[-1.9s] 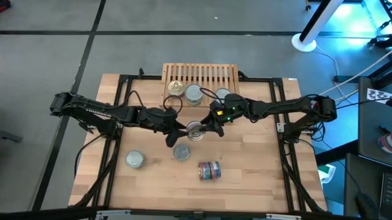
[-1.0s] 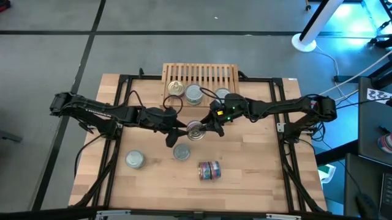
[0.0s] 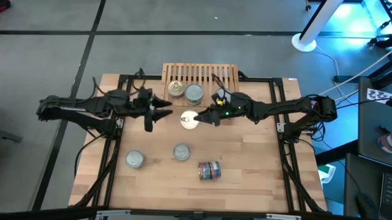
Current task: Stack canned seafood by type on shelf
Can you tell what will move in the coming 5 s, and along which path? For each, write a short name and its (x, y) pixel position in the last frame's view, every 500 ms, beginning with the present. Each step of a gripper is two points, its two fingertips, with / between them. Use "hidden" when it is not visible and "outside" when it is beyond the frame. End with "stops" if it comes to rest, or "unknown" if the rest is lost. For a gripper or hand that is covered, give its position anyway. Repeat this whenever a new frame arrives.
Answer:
gold pull-tab can: (189, 120) (189, 102) (193, 82) (188, 79) (183, 77) (181, 78) (179, 84) stops
robot's left gripper: (172, 104)/(173, 111) (169, 90)/(170, 97) (167, 74)/(170, 81) (173, 67)/(178, 73) (169, 62)/(174, 67) (171, 61)/(177, 66) (175, 65)/(180, 70) (175, 70)/(180, 75) (175, 71)/(179, 76) stops
robot's right gripper: (194, 118)/(194, 116) (192, 100)/(193, 97) (198, 78)/(200, 77) (190, 67)/(190, 67) (186, 72)/(187, 72) (186, 76)/(187, 76) (183, 81)/(184, 80) stops

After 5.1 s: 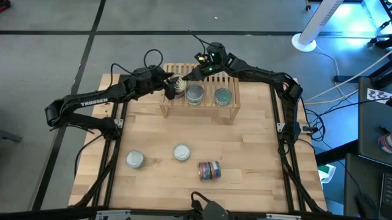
robot's left gripper: (174, 74)/(178, 78) (170, 76)/(174, 80) (167, 77)/(171, 81) (166, 74)/(170, 78) (169, 76)/(172, 80) (166, 77)/(170, 81) (162, 80)/(166, 83) (166, 70)/(170, 73) (163, 69)/(167, 73) (158, 92)/(160, 96) (165, 123)/(165, 128)
robot's right gripper: (182, 79)/(184, 78) (182, 79)/(184, 78) (182, 78)/(184, 77) (182, 79)/(184, 78) (181, 80)/(183, 79) (181, 80)/(183, 79) (181, 80)/(183, 79) (181, 80)/(183, 79) (185, 68)/(187, 67) (191, 62)/(191, 60) (208, 111)/(208, 101)

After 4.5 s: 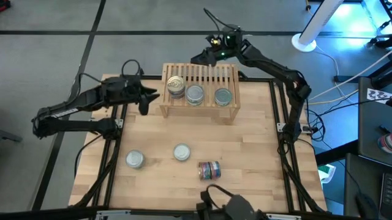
robot's left gripper: (158, 92)/(160, 96) (165, 123)/(165, 128) (174, 137)/(176, 142) (172, 142)/(175, 146) (171, 146)/(174, 149) (172, 148)/(175, 151) (174, 150)/(177, 153) (175, 151)/(177, 152) (177, 152)/(177, 152) (178, 151)/(178, 151) (180, 149)/(180, 149)
robot's right gripper: (191, 62)/(191, 60) (208, 111)/(208, 101) (218, 144)/(216, 132) (211, 149)/(209, 138) (202, 153)/(204, 143) (201, 155)/(205, 146) (196, 159)/(199, 151) (195, 158)/(199, 150) (194, 158)/(197, 150) (193, 156)/(196, 149) (192, 152)/(196, 144)

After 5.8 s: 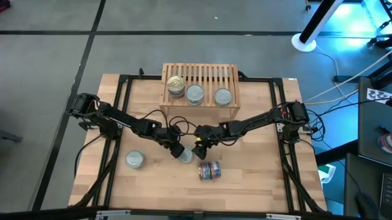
robot's right gripper: (192, 151)/(195, 144) (192, 151)/(195, 145) (193, 152)/(196, 146) (193, 156)/(197, 149) (192, 156)/(195, 149) (190, 157)/(192, 151) (191, 159)/(193, 153) (190, 156)/(193, 151) (190, 159)/(192, 154) stops

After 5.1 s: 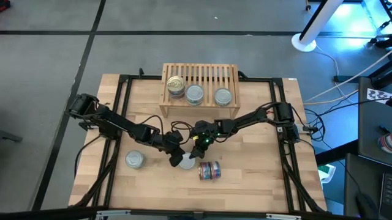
silver can: (187, 161) (186, 162) (189, 156) (195, 131) (199, 98) (202, 94) (213, 94) (225, 93) (224, 93) stops
robot's left gripper: (184, 152)/(185, 153) (183, 152)/(184, 155) (179, 142)/(179, 144) (181, 123)/(182, 124) (183, 101)/(183, 101) (188, 96)/(188, 96) stops
robot's right gripper: (190, 158)/(191, 156) (190, 159)/(191, 156) (191, 153)/(192, 150) (200, 130)/(200, 127) (204, 94)/(205, 93) (207, 90)/(208, 90) (224, 88)/(226, 87) (230, 90)/(233, 89) (229, 93)/(231, 92) (228, 93)/(231, 92) (226, 93)/(228, 92)

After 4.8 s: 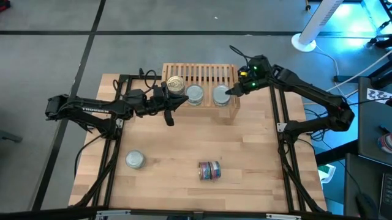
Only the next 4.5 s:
robot's left gripper: (188, 97)/(188, 97) (188, 97)/(188, 97) (188, 97)/(188, 97) (188, 97)/(188, 97) (188, 97)/(188, 97) (188, 97)/(188, 97) (188, 97)/(188, 97) (189, 101)/(189, 101) (182, 117)/(182, 118) (181, 134)/(181, 134)
robot's right gripper: (226, 94)/(229, 93) (226, 94)/(229, 92) (226, 94)/(229, 93) (226, 94)/(229, 93) (226, 94)/(229, 93) (225, 94)/(231, 92) (225, 94)/(230, 91) (230, 89)/(234, 84) (231, 105)/(234, 96) (226, 133)/(228, 122)

